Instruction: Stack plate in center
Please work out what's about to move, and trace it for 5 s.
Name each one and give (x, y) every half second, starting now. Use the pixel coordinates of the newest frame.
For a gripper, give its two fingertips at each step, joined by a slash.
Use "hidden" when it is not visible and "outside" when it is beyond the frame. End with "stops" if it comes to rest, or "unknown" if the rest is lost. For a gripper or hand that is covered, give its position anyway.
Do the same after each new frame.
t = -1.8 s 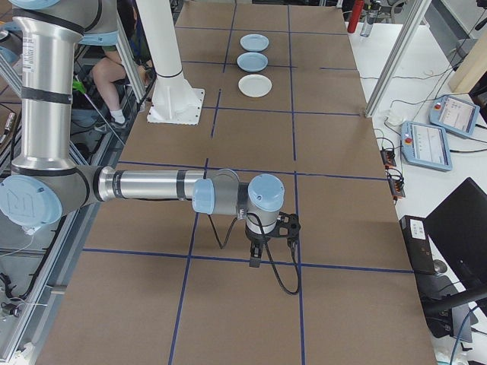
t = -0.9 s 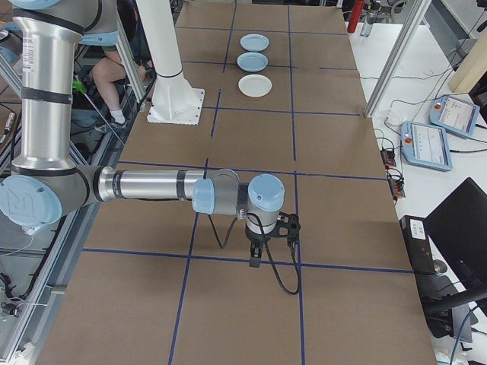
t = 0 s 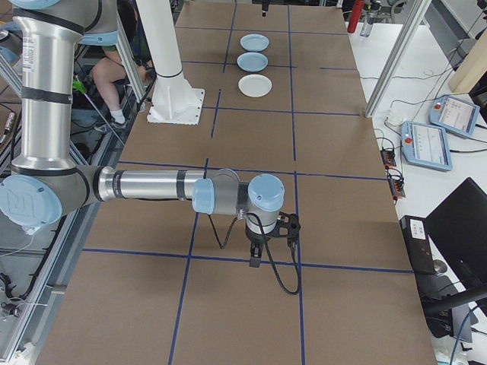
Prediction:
light blue plate: (254, 43) (254, 43) (254, 43) (254, 42) (254, 42) (254, 42) (251, 42) (255, 40) (259, 39) (256, 49) (254, 55)
right gripper: (264, 17)/(264, 14) (260, 25)/(260, 22) (256, 34)/(256, 31) (256, 36)/(256, 33) (256, 36)/(256, 34) (256, 36)/(256, 34) (254, 35)/(254, 33) (257, 33)/(257, 31) (259, 33)/(259, 31) (256, 41)/(256, 40) (254, 46)/(255, 44)

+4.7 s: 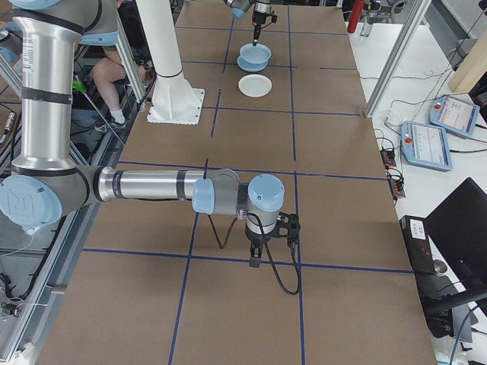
white plate: (255, 85) (255, 85) (255, 85) (255, 85) (255, 85) (255, 85) (255, 85) (255, 85) (255, 86) (255, 83) (253, 72)
right gripper: (254, 46)/(255, 44) (254, 47)/(255, 44) (254, 48)/(255, 45) (254, 52)/(254, 48) (253, 56)/(253, 52) (251, 65)/(251, 61) (249, 74)/(248, 70) (247, 81)/(247, 77) (247, 80)/(247, 78) (248, 76)/(247, 74) (248, 64)/(248, 62)

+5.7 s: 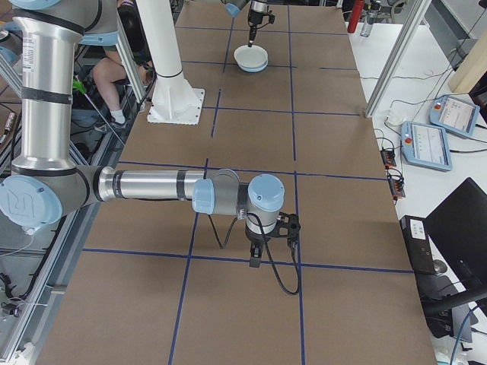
right gripper: (250, 47)/(250, 46) (250, 44)/(250, 43) (250, 44)/(251, 43) (251, 45)/(252, 44) (253, 46)/(253, 45) (255, 45)/(256, 43) (259, 38)/(260, 35) (269, 17)/(269, 14) outside outside outside

